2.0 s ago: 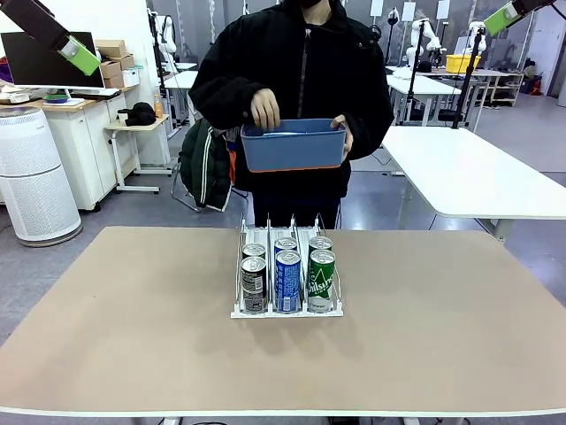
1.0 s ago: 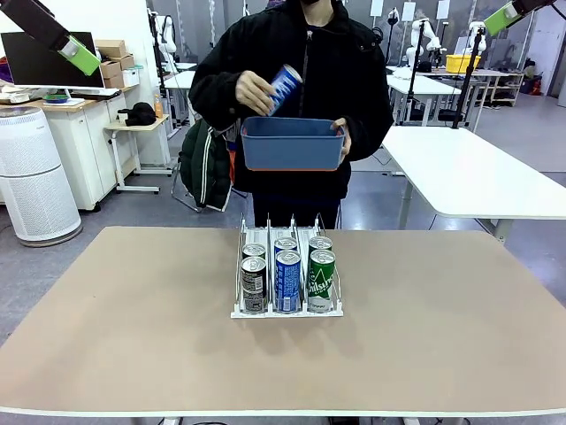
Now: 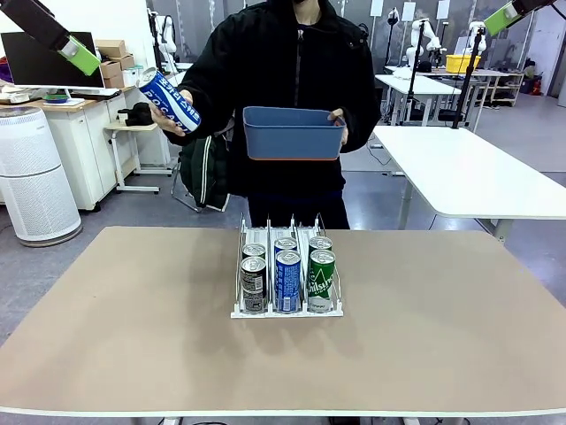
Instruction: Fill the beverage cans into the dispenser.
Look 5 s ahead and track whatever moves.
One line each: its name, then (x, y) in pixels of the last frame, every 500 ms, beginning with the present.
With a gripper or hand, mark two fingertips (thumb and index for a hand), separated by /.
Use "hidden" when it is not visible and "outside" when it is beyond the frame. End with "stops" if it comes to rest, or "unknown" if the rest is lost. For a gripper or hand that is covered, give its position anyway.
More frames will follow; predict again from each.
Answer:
blue Pocari Sweat can: (169, 101) (170, 111) (171, 118) (172, 125) stops
hand on the left: (182, 92)/(151, 108) (181, 100)/(151, 116) (181, 106)/(153, 124) (180, 112)/(155, 131) (180, 112)/(154, 132) (180, 113)/(154, 132) (180, 112)/(153, 131) stops
robot's left gripper: (94, 69)/(82, 53) (94, 69)/(82, 53) (94, 69)/(82, 53) (94, 68)/(82, 52) (123, 79)/(103, 63) (135, 101)/(116, 82) (156, 106)/(138, 89) (167, 112)/(151, 96) (170, 120)/(155, 105) stops

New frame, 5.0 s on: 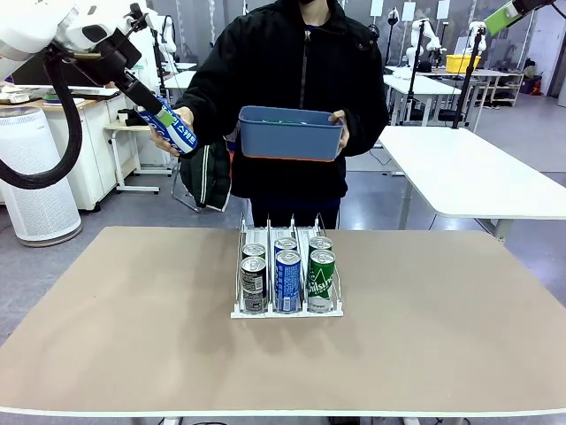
blue Pocari Sweat can: (168, 125) (167, 124) (168, 124) (169, 124) (169, 124) (170, 125) (170, 125) (170, 125) (171, 127) (174, 145) (188, 179)
hand on the left: (177, 110)/(151, 130) (177, 110)/(151, 130) (178, 110)/(152, 131) (179, 111)/(153, 131) (179, 111)/(153, 131) (177, 109)/(140, 134) (175, 108)/(138, 135) (180, 105)/(149, 128) (230, 117)/(226, 144) (237, 118)/(240, 148) (238, 118)/(241, 147)
robot's left gripper: (170, 122)/(155, 108) (165, 121)/(162, 118) (168, 122)/(158, 112) (168, 123)/(158, 113) (168, 123)/(158, 113) (168, 123)/(159, 114) (169, 124)/(159, 114) (169, 124)/(159, 114) (169, 125)/(159, 116) (171, 145)/(160, 133) (189, 182)/(182, 166)

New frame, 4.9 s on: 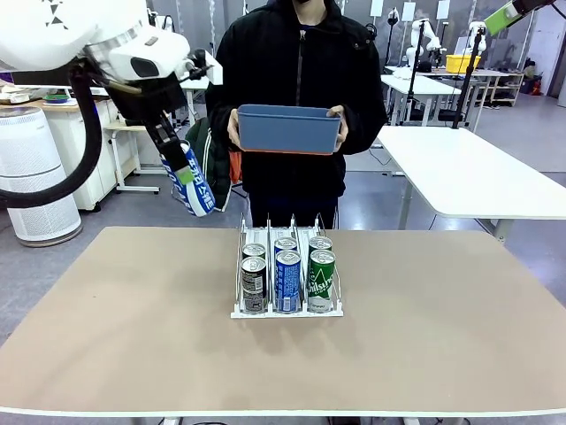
blue Pocari Sweat can: (187, 178) (190, 182) (202, 197) (256, 231) (286, 257) (287, 259) (288, 265) (289, 271) (289, 276) (286, 278) (284, 279)
robot's left gripper: (188, 180)/(181, 164) (190, 183)/(183, 167) (204, 198)/(195, 182) (262, 235)/(252, 214) (289, 262)/(279, 239) (291, 263)/(282, 241) (290, 264)/(282, 242) (291, 273)/(282, 250) (292, 281)/(284, 258) (284, 280)/(277, 258) (285, 278)/(277, 258)

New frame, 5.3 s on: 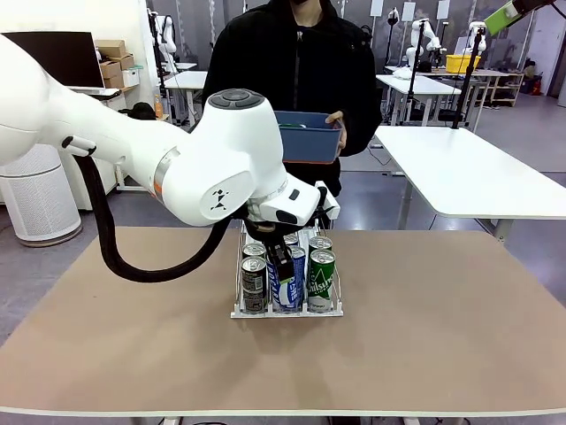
robot's left gripper: (284, 279)/(276, 258) (287, 277)/(279, 258) (292, 273)/(283, 254) (286, 280)/(277, 262) (292, 284)/(283, 266) (293, 285)/(281, 263) (294, 289)/(280, 262) (297, 265)/(280, 237) (298, 267)/(281, 239) (298, 266)/(281, 238) (260, 204)/(244, 181)

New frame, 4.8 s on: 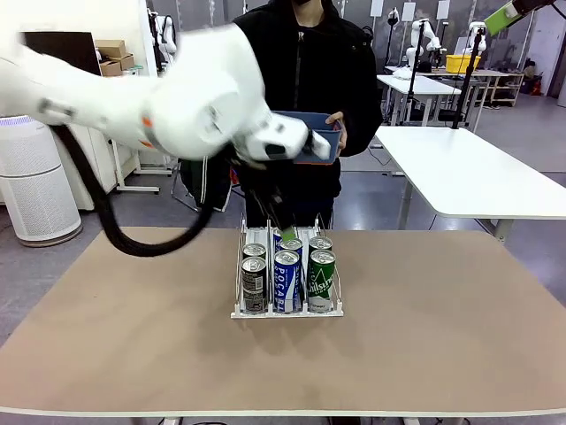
green and white cider can: (285, 134) (285, 133) (286, 133) hidden hidden hidden (290, 100) (331, 58) (375, 71) (378, 75) (381, 85)
blue plastic bin: (290, 137) (290, 137) (291, 135) (294, 133) (294, 134) (294, 134) (291, 133) (285, 130) (278, 127) (270, 127) (269, 129)
hand on the left: outside (248, 114)/(242, 149) (248, 113)/(244, 149) (250, 112)/(247, 149) (251, 113)/(247, 149) (250, 113)/(246, 149) (249, 113)/(244, 148) (242, 110)/(237, 144) (236, 105)/(231, 140) (229, 105)/(223, 139) (228, 107)/(222, 141)
hand on the right: (325, 121)/(340, 146) (326, 121)/(340, 146) (320, 120)/(326, 139) (303, 122)/(294, 123) (300, 127)/(290, 127) (302, 120)/(294, 123) (300, 98)/(296, 110) (340, 65)/(333, 67) (357, 69)/(377, 87) (358, 74)/(381, 91) (361, 84)/(385, 100)
robot's left gripper: (289, 240)/(272, 215) (200, 151)/(189, 128) (146, 91)/(138, 71) (145, 88)/(134, 68) (149, 69)/(132, 56) (151, 56)/(131, 45) (147, 59)/(127, 46) stops

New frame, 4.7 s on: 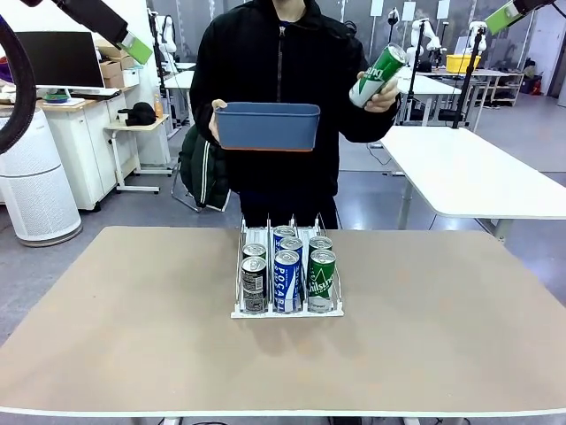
green and white cider can: (378, 76) (383, 90) (388, 103) (393, 106) (394, 107) stops
blue plastic bin: (267, 127) (270, 131) (273, 135) stops
hand on the right: (358, 76)/(382, 92) (363, 90)/(387, 105) (367, 102)/(393, 117) (372, 105)/(396, 121) (372, 105)/(397, 122) stops
robot's right gripper: (503, 23)/(488, 28) (503, 23)/(488, 28) (493, 30)/(477, 32) (456, 48)/(440, 46) (439, 62)/(423, 61) (426, 74)/(411, 74) (422, 82)/(407, 82) (420, 90)/(404, 90) (417, 96)/(401, 95) (412, 100)/(397, 99) (408, 101)/(393, 100)

